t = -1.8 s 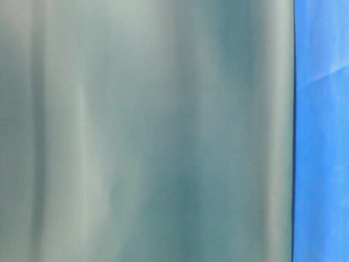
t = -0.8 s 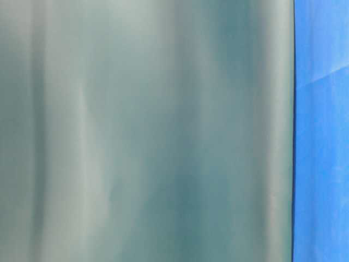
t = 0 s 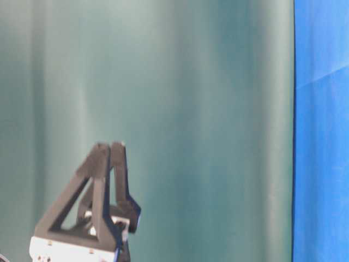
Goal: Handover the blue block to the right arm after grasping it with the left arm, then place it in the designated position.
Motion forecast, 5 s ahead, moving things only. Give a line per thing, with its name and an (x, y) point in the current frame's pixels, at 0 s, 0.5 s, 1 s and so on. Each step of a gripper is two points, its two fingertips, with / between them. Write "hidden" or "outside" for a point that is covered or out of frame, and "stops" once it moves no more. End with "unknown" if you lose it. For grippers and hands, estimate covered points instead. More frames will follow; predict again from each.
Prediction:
left gripper: (103, 145)/(118, 144) (165, 132)/(162, 128) (194, 133)/(189, 128) (215, 137)/(211, 133) (227, 140)/(225, 135) (238, 138)/(235, 134) (286, 145)/(277, 144) outside outside outside (348, 160)/(344, 161)

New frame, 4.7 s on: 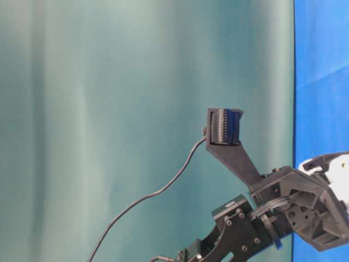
blue block: hidden (328, 159) (204, 153) (196, 154) (187, 156) (179, 157) (179, 157) (169, 156) (115, 164) (103, 171) (97, 174)
left gripper: outside (348, 160)/(343, 161) (226, 148)/(218, 148) (218, 149)/(211, 149) (210, 150)/(203, 150) (202, 151)/(196, 151) (201, 151)/(196, 151) (189, 149)/(187, 149) (124, 152)/(137, 150) (107, 158)/(125, 156) (100, 160)/(119, 157)

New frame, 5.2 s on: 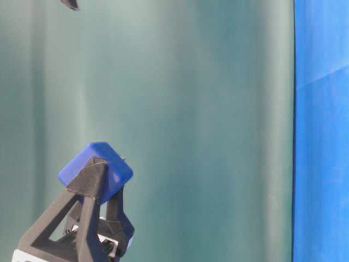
blue block: (96, 174) (96, 174) (96, 174) (96, 174) (96, 174) (95, 174) (90, 173) (89, 173) (84, 174) (80, 173) (78, 167)
left gripper: (99, 159)/(118, 157) (99, 159)/(118, 157) (99, 159)/(118, 157) (99, 159)/(118, 157) (99, 159)/(118, 157) (98, 159)/(117, 157) (96, 159)/(116, 157) (96, 160)/(114, 157) (90, 162)/(111, 158) (87, 161)/(109, 158) (82, 163)/(111, 158)
right gripper: (77, 9)/(75, 9) (68, 9)/(65, 8) (67, 9)/(65, 8) (79, 24)/(58, 30) (99, 50)/(46, 67) (115, 114)/(53, 132) (123, 170)/(54, 187) (127, 184)/(57, 199) (126, 183)/(63, 191) (123, 184)/(60, 191) (120, 179)/(59, 186)

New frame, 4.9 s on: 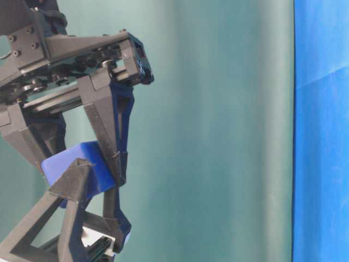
blue block: (79, 172) (75, 139) (62, 57) (59, 56) (51, 55) (48, 55) (47, 55) (49, 55) (52, 54) (99, 40) (117, 29)
left gripper: (83, 161)/(112, 157) (74, 174)/(105, 165) (65, 205)/(98, 190) (67, 204)/(99, 190) (69, 204)/(99, 190) (69, 204)/(99, 190) (69, 204)/(99, 190) (68, 203)/(99, 190) (68, 203)/(99, 190) (67, 203)/(98, 189) (65, 202)/(97, 189)
right gripper: (121, 184)/(59, 191) (117, 150)/(56, 158) (104, 73)/(57, 89) (100, 68)/(70, 87) (82, 65)/(77, 82) (71, 65)/(80, 79) (70, 65)/(81, 79) (71, 65)/(82, 78) (74, 65)/(84, 78) (127, 44)/(130, 55) (146, 30)/(148, 41)

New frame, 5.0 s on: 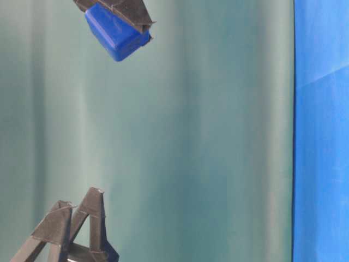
blue block: (117, 29) (119, 30) (183, 80) (248, 129) (295, 169) (336, 179) hidden hidden hidden hidden hidden
right gripper: (147, 29)/(148, 40) (149, 30)/(150, 42) (217, 82)/(212, 89) (284, 134)/(275, 136) (334, 175)/(321, 175) outside outside outside outside outside (298, 158)/(288, 154)

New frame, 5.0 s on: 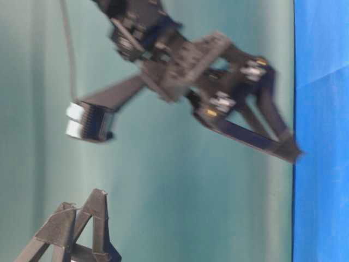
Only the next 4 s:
right gripper: (298, 158)/(288, 154) (206, 100)/(202, 98) (167, 61)/(166, 60) (134, 44)/(133, 43) (124, 42)/(124, 41) (120, 44)/(121, 42) stops

